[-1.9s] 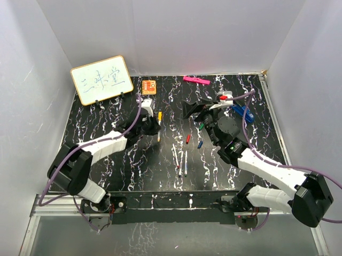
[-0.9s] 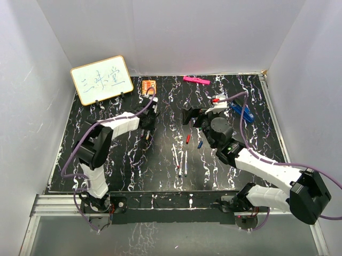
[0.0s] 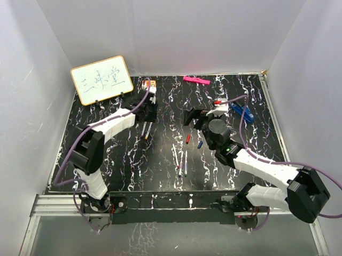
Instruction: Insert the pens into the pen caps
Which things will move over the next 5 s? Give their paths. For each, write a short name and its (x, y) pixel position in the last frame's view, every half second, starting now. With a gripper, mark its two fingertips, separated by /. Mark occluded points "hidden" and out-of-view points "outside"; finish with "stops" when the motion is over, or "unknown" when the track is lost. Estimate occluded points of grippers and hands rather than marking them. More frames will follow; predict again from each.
white pen with red tip: (176, 156) (176, 156) (176, 156) (176, 156) (176, 156) (176, 156) (171, 158) (168, 159) (164, 159) (157, 151) (151, 146)
robot's left gripper: (149, 117)/(154, 118) (154, 131)/(160, 132) (157, 139)/(162, 140) (165, 143)/(170, 144) (171, 149)/(176, 150) (173, 151)/(178, 153) (166, 156)/(171, 158) (164, 158)/(169, 160) (166, 159)/(166, 159) (161, 158)/(161, 158) (153, 144)/(153, 144)
robot's right gripper: (185, 110)/(202, 111) (189, 111)/(207, 113) (191, 113)/(208, 117) (187, 119)/(205, 120) (186, 121)/(203, 121) (189, 118)/(206, 119) (189, 117)/(207, 118) (189, 117)/(207, 118) (189, 117)/(207, 118) (190, 121)/(208, 123) (190, 129)/(199, 130)

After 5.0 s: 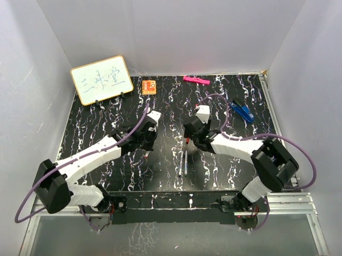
white pen with red tip: (151, 146) (151, 148) (151, 148) (151, 147) (151, 147) (162, 142) (178, 141) (187, 140) stops
red pen cap: (188, 139) hidden hidden hidden hidden (191, 111) (193, 116) (195, 117) (197, 118) (196, 118) (195, 119)
robot's left gripper: (152, 144)/(152, 144) (152, 146)/(152, 146) (152, 146)/(152, 146) (152, 146)/(152, 146) (152, 145)/(152, 145) (161, 142)/(161, 142) (181, 139)/(181, 139) (189, 143)/(189, 143) (190, 139)/(190, 139) stops
robot's right gripper: (189, 130)/(199, 131) (185, 137)/(193, 137) (184, 136)/(190, 137) (185, 139)/(188, 139) (185, 139)/(186, 139) (187, 119)/(188, 119) (193, 119)/(194, 119) stops

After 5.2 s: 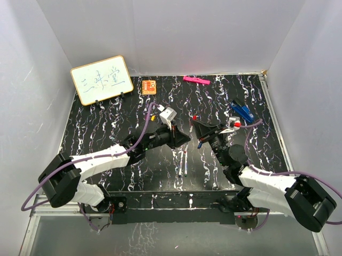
white pen with red tip: (189, 138) (185, 136) (178, 131) (173, 131) (168, 128) (163, 120) (160, 118) (166, 125) (168, 129) stops
red pen cap: (194, 119) (188, 121) (180, 117) (174, 117) (169, 113) (163, 106) (161, 104) hidden hidden hidden (170, 118)
robot's left gripper: (190, 138)/(190, 138) (186, 135)/(186, 135) (179, 129)/(179, 129) (174, 129)/(174, 129) (167, 128)/(167, 128) (162, 124)/(162, 124) (159, 115)/(160, 115) (166, 126)/(166, 126) (171, 127)/(171, 127) stops
robot's right gripper: (193, 120)/(194, 120) (187, 122)/(187, 122) (179, 118)/(180, 118) (173, 120)/(174, 119) (167, 120)/(168, 120) (163, 125)/(164, 125) (172, 126)/(178, 125) (170, 107)/(185, 104) (167, 110)/(178, 107) (171, 110)/(172, 109) (168, 110)/(169, 110)

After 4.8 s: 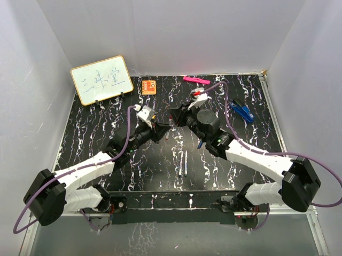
white pen with red tip: (169, 129) (166, 127) (168, 124) (167, 128) (162, 127) (157, 129) stops
red pen cap: (170, 118) (168, 117) (172, 110) (170, 115) (167, 113) hidden hidden hidden (159, 118) stops
robot's left gripper: (170, 125)/(170, 125) (166, 123)/(166, 124) (168, 123)/(168, 123) (168, 128)/(168, 128) (161, 125)/(161, 125) (157, 127)/(157, 127) (155, 127)/(158, 127) (157, 115)/(161, 115) (171, 144)/(177, 148) (173, 155)/(181, 161) (174, 159)/(182, 164)
robot's right gripper: (169, 110)/(170, 110) (166, 110)/(167, 110) (167, 110)/(170, 109) (177, 96)/(197, 96) (184, 100)/(204, 101) (183, 103)/(202, 104) (182, 106)/(202, 106) (191, 105)/(210, 109) (206, 101)/(217, 104) (207, 105)/(216, 108) (207, 106)/(217, 108)

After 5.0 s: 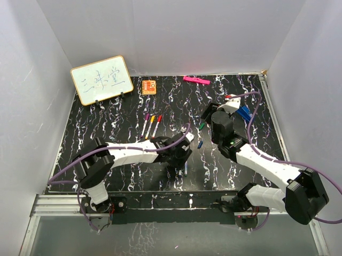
white pen with blue tip: (181, 164) (179, 163) (178, 161) (171, 157) (164, 152) (159, 149) (159, 148) (159, 148) (160, 147) (172, 146) (184, 144)
robot's left gripper: (174, 159)/(182, 165) (174, 161)/(181, 167) (171, 161)/(177, 165) (173, 161)/(174, 161) (166, 159)/(166, 159) (158, 153)/(158, 153) (158, 152)/(158, 152) (159, 152)/(159, 152) (159, 152)/(159, 152) (165, 150)/(166, 150) (183, 145)/(183, 146)
robot's right gripper: (207, 106)/(217, 108) (207, 106)/(216, 109) (207, 106)/(216, 109) (208, 107)/(217, 110) (209, 125)/(214, 127) (203, 140)/(208, 141) (198, 141)/(204, 142) (198, 143)/(202, 144) (199, 143)/(199, 143) (196, 123)/(196, 123) (199, 116)/(199, 116)

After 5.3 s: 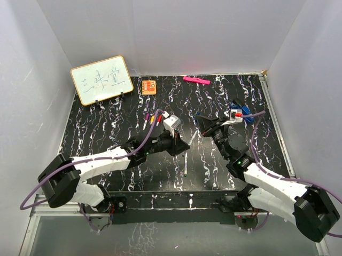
white pen with blue tip: (190, 143) (189, 142) (188, 141) (188, 141) (188, 141) (188, 141) (188, 140) (188, 139) (187, 137) (184, 132) (181, 127)
blue pen cap: (197, 117) (198, 118) (199, 118) (197, 119) (196, 120) (196, 120) (194, 120) (193, 121) (191, 121) (187, 118) (182, 114)
robot's left gripper: (189, 146)/(189, 146) (187, 146)/(187, 147) (187, 144)/(187, 145) (187, 144)/(187, 144) (187, 144)/(188, 145) (187, 144)/(187, 145) (187, 144)/(187, 144) (187, 141)/(187, 141) (187, 139)/(187, 139) (185, 131)/(185, 131) (180, 127)/(180, 127)
robot's right gripper: (198, 115)/(198, 115) (200, 116)/(200, 116) (199, 117)/(200, 117) (197, 118)/(197, 118) (197, 119)/(197, 119) (197, 118)/(197, 118) (195, 120)/(195, 120) (193, 121)/(193, 121) (191, 122)/(192, 122) (186, 116)/(186, 116) (181, 114)/(181, 114)

